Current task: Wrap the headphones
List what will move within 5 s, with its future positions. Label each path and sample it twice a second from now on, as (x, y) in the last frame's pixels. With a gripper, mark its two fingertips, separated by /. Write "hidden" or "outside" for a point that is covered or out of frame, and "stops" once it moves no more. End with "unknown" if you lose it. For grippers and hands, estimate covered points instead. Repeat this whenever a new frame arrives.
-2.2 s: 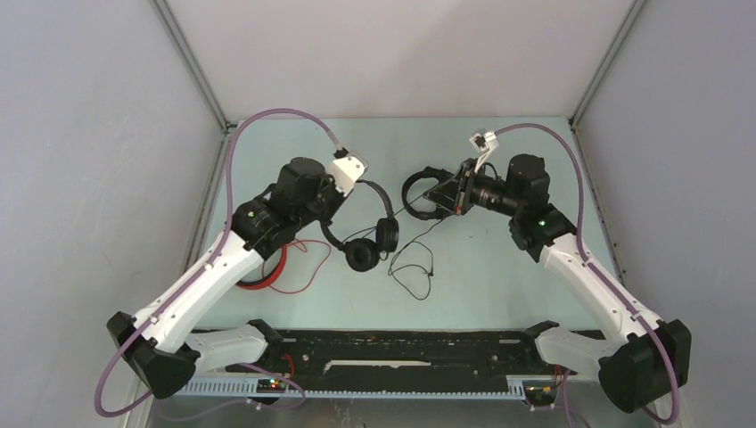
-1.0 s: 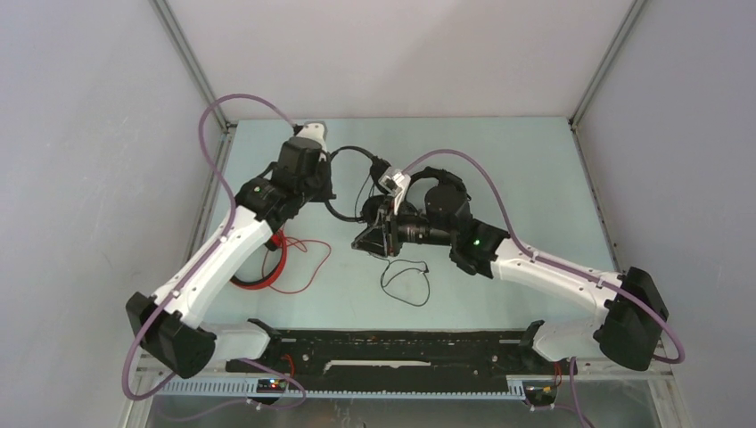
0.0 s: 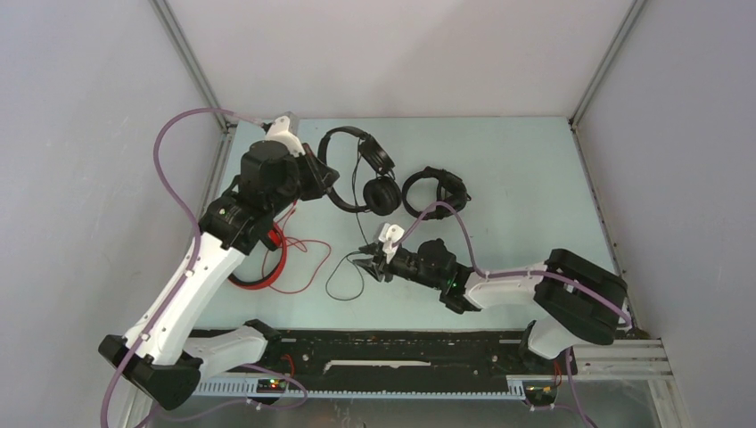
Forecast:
black wired headphones: (360, 173) (355, 167) (334, 148) (324, 140) (324, 139) (329, 147) (334, 151) (336, 154) (337, 158) (341, 186) (348, 204)
robot's left gripper: (336, 173)/(336, 173) (330, 171)/(330, 171) (307, 151)/(307, 151) (300, 144)/(300, 144) (299, 140)/(299, 140) (307, 146)/(307, 146) (314, 149)/(314, 149) (313, 142)/(313, 142) (318, 146)/(318, 146) (319, 184)/(319, 184) (334, 195)/(334, 195)
robot's right gripper: (354, 258)/(359, 248) (369, 259)/(372, 253) (387, 251)/(387, 251) (419, 241)/(419, 241) (457, 236)/(462, 237) (400, 226)/(418, 210) (328, 228)/(343, 201) (342, 243)/(342, 243) (361, 225)/(361, 225) (391, 205)/(391, 205) (395, 220)/(395, 220)

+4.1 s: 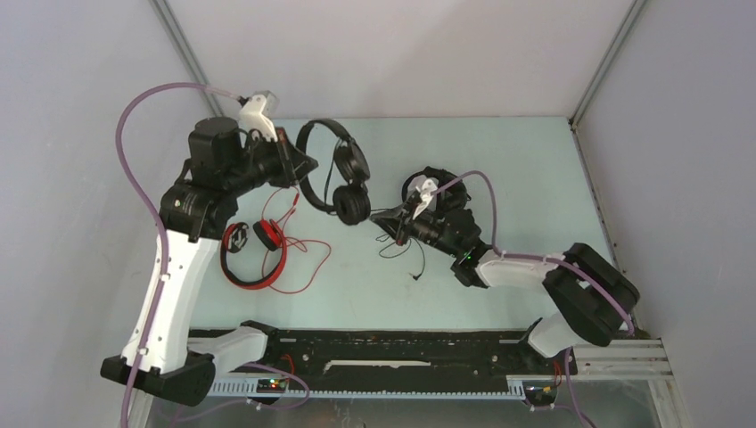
black wired headphones: (335, 173) (343, 191) (350, 209) (355, 217) (356, 209) (357, 201) (361, 185) (365, 169) (365, 162) (367, 166) (364, 195)
robot's left gripper: (316, 162)/(316, 162) (325, 187)/(325, 187) (336, 194)/(336, 194) (331, 176)/(331, 176) (325, 177)/(325, 177) (321, 184)/(321, 184) (327, 183)/(327, 183) (333, 172)/(333, 172) (338, 167)/(338, 167) (341, 166)/(341, 166) (346, 176)/(346, 176)
robot's right gripper: (371, 215)/(371, 215) (393, 211)/(393, 211) (395, 228)/(395, 228) (392, 225)/(392, 225) (385, 212)/(385, 212) (356, 223)/(356, 221) (353, 239)/(355, 235) (359, 242)/(362, 236) (365, 255)/(369, 246) (381, 245)/(381, 245) (401, 221)/(401, 221)

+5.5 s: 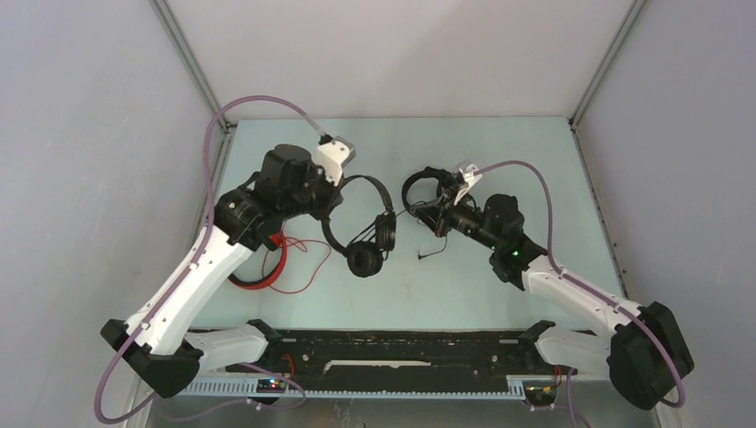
black wired headphones: (360, 227) (360, 224) (359, 221) (358, 218) (363, 198) (368, 182) (369, 172) (371, 169) stops
robot's left gripper: (342, 198)/(342, 198) (337, 196)/(337, 196) (329, 187)/(329, 187) (328, 191)/(328, 191) (327, 184)/(327, 184) (334, 178)/(334, 178) (336, 175)/(336, 175) (340, 171)/(340, 171) (344, 171)/(344, 171) (347, 167)/(347, 167) (340, 162)/(340, 162)
robot's right gripper: (412, 208)/(412, 208) (413, 210)/(413, 210) (392, 221)/(392, 221) (370, 230)/(370, 229) (356, 235)/(357, 234) (357, 236)/(358, 235) (363, 236)/(364, 234) (364, 236)/(367, 233) (360, 240)/(368, 229) (358, 236)/(359, 234) (380, 224)/(380, 224)

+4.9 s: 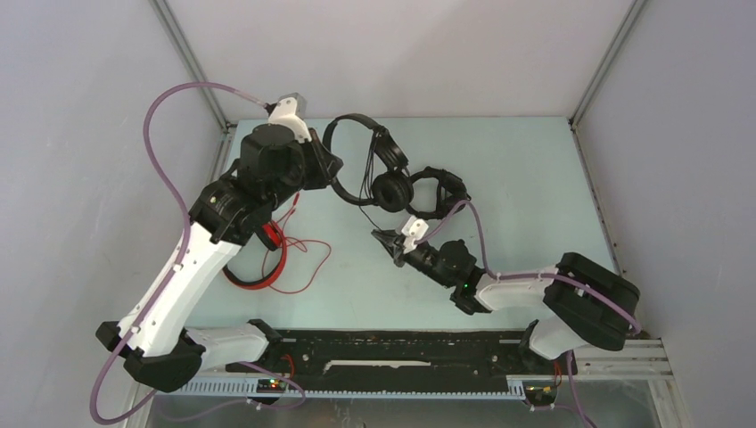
black wired headphones: (370, 164) (359, 169) (364, 200) (361, 227) (367, 246) (371, 246) (368, 237) (367, 228) (368, 216) (372, 206) (379, 198)
robot's left gripper: (341, 161)/(341, 161) (329, 163)/(329, 163) (343, 177)/(343, 177) (348, 195)/(348, 195) (364, 212)/(364, 212) (368, 209)/(368, 209) (365, 194)/(365, 194) (359, 183)/(359, 183) (346, 181)/(346, 181) (344, 187)/(344, 187) (352, 181)/(352, 181)
robot's right gripper: (373, 230)/(373, 230) (396, 221)/(396, 221) (406, 222)/(406, 222) (398, 252)/(398, 252) (398, 261)/(398, 261) (398, 268)/(398, 268) (394, 264)/(394, 263) (389, 251)/(389, 250) (385, 232)/(385, 232) (384, 212)/(385, 212) (393, 201)/(396, 200)

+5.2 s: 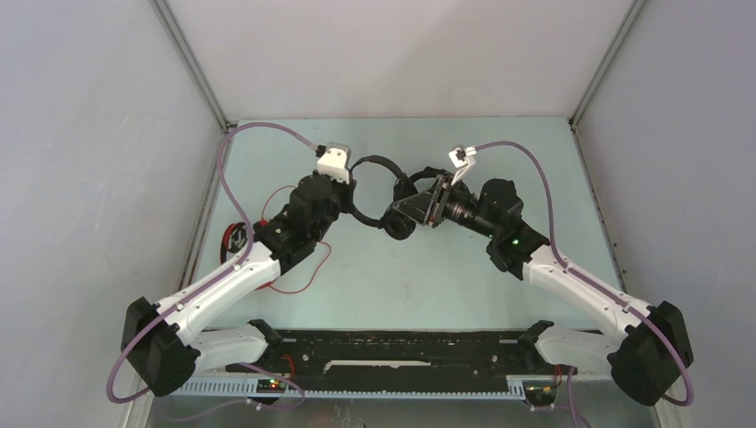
black wired headphones: (382, 197) (382, 192) (382, 190) (382, 188) (378, 182) (377, 163) (379, 155) (382, 154) (383, 153) (375, 148) (361, 139)
robot's left gripper: (354, 180)/(354, 180) (353, 175)/(353, 175) (354, 170)/(354, 170) (353, 164)/(353, 164) (348, 166)/(348, 166) (347, 146)/(347, 146) (353, 146)/(353, 146) (357, 145)/(357, 145) (359, 146)/(359, 146) (356, 140)/(356, 140) (334, 133)/(334, 133)
robot's right gripper: (395, 203)/(398, 201) (403, 202)/(406, 200) (408, 206)/(414, 201) (416, 214)/(423, 207) (415, 232)/(424, 218) (394, 242)/(406, 217) (370, 239)/(381, 214) (375, 218)/(381, 208) (371, 227)/(377, 214) (376, 219)/(376, 219) (376, 230)/(376, 230)

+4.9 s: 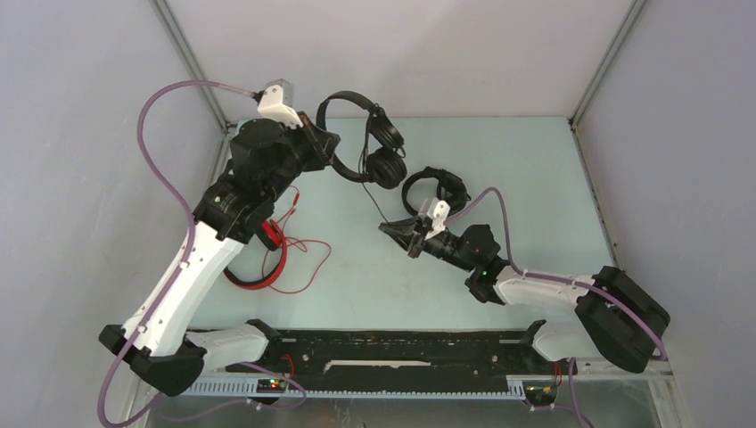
black wired headphones: (363, 141) (362, 162) (368, 205) (366, 221) (365, 213) (363, 211) (362, 209) (364, 206) (370, 201) (383, 196) (387, 190)
robot's left gripper: (337, 136)/(337, 136) (337, 130)/(337, 130) (353, 179)/(353, 179) (357, 179)/(357, 179) (351, 171)/(351, 171) (348, 173)/(348, 173) (342, 173)/(342, 173) (338, 173)/(338, 173) (344, 182)/(344, 182) (359, 187)/(359, 187) (360, 183)/(360, 183)
robot's right gripper: (379, 225)/(379, 225) (377, 230)/(377, 230) (404, 219)/(404, 219) (402, 234)/(402, 234) (398, 230)/(398, 230) (395, 225)/(395, 225) (395, 219)/(395, 219) (393, 218)/(393, 218) (390, 201)/(390, 201) (391, 185)/(391, 185) (401, 182)/(402, 182)

